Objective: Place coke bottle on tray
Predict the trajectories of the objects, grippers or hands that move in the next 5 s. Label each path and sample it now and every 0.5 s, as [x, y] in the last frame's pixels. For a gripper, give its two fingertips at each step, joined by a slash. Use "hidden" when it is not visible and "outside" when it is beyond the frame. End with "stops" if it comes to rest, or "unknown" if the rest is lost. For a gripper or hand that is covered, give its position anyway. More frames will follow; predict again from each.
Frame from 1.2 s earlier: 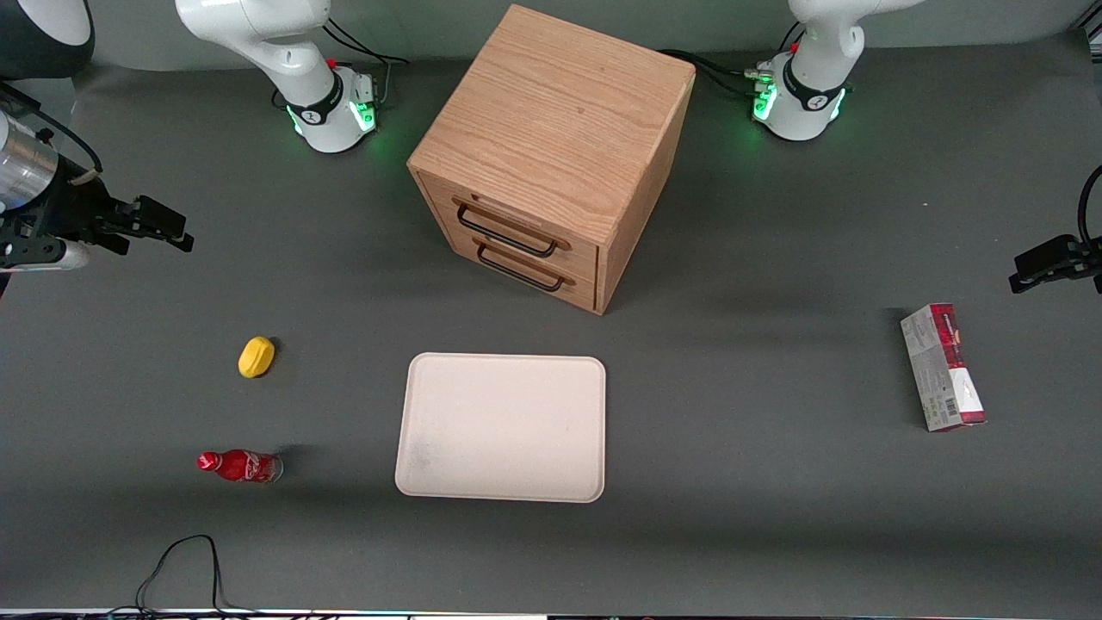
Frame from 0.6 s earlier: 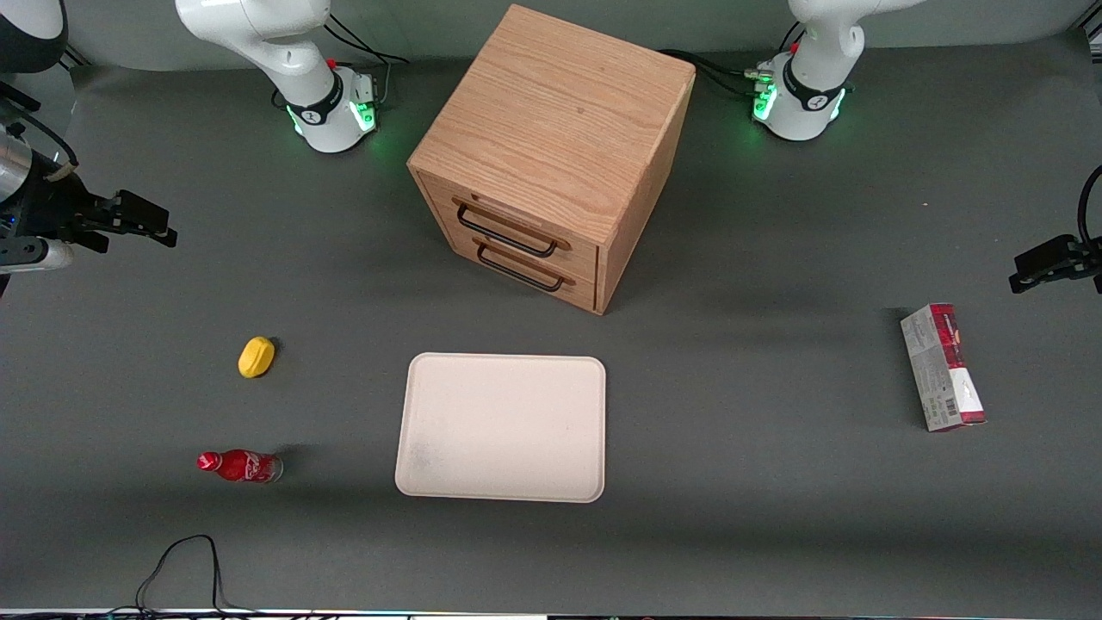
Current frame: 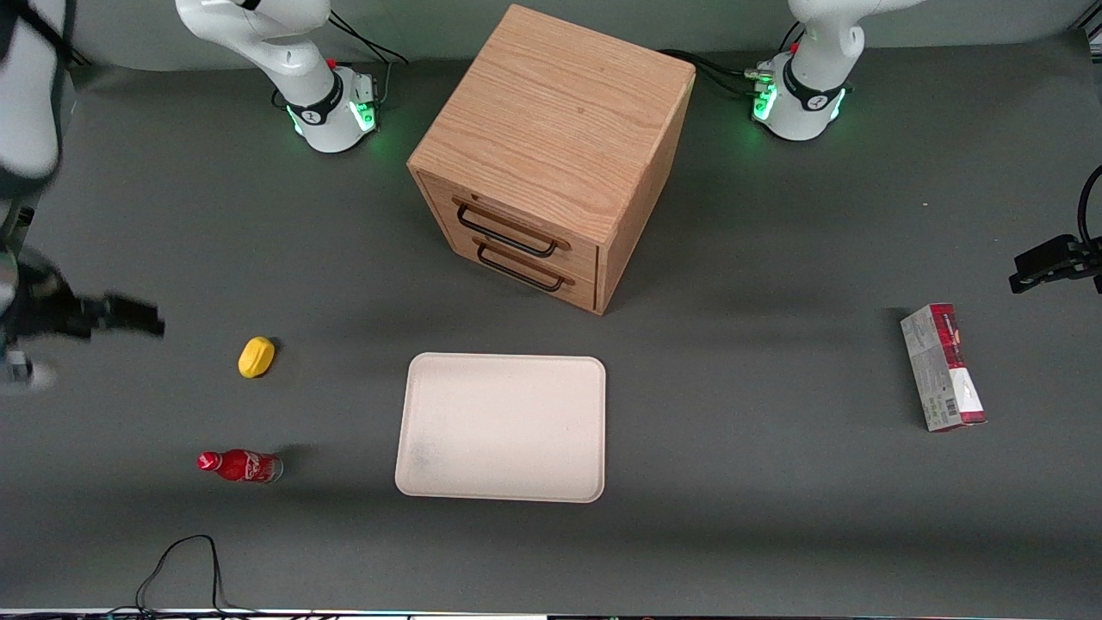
red coke bottle: [243, 465] [243, 465] [243, 465] [243, 465] [237, 451] [215, 397] [193, 343] [187, 305] [242, 331] [368, 427] [401, 456]
gripper: [96, 336]/[162, 333] [113, 436]/[170, 438] [160, 463]/[214, 462] [182, 464]/[233, 462] [194, 463]/[239, 460] [212, 463]/[230, 461] [161, 388]/[181, 386] [132, 271]/[153, 269] [194, 313]/[215, 313] [338, 422]/[357, 424] [372, 448]/[389, 451]

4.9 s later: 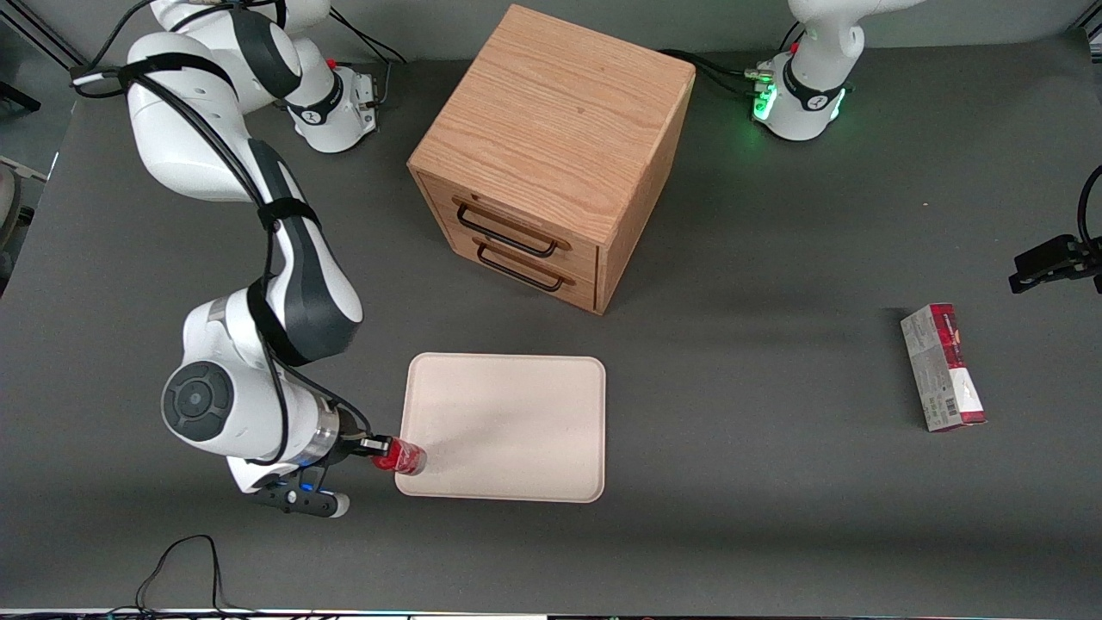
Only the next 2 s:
gripper: [367, 447]/[384, 450] [380, 448]/[397, 451] [371, 446]/[415, 454] [348, 425]/[402, 431] [186, 321]/[248, 314]

